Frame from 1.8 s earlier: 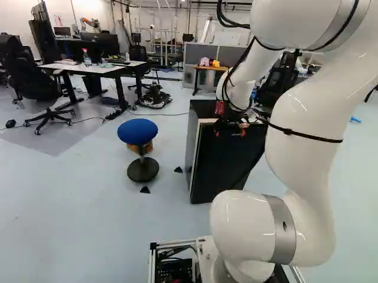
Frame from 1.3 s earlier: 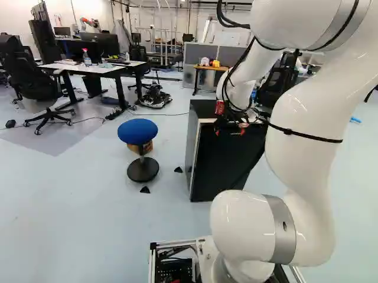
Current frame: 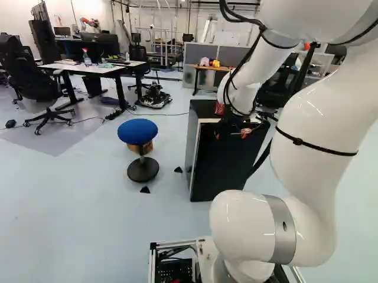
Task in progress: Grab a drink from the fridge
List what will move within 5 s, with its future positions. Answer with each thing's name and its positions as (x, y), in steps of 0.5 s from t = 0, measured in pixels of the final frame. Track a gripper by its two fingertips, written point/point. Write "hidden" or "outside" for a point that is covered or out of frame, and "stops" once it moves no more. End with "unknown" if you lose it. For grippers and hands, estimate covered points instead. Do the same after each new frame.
robot's right gripper: (217, 137)/(241, 136) (216, 134)/(240, 134) (214, 127)/(238, 127) (213, 116)/(237, 116) (213, 106)/(236, 106) (214, 103)/(237, 103) (215, 103)/(238, 106) (216, 103)/(238, 106) (215, 104)/(236, 107) (213, 104)/(234, 107) (212, 103)/(232, 106)

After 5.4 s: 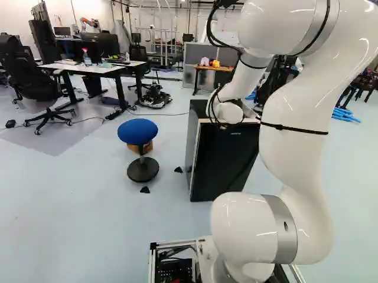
robot's right gripper: (211, 102)/(231, 105) (212, 102)/(229, 105) (216, 103)/(224, 104) (217, 98)/(225, 99) (217, 96)/(225, 98) (216, 98)/(224, 99) (212, 101)/(220, 102) (207, 108)/(216, 109) (203, 117)/(213, 118) (201, 124)/(211, 124) (201, 127)/(210, 127)

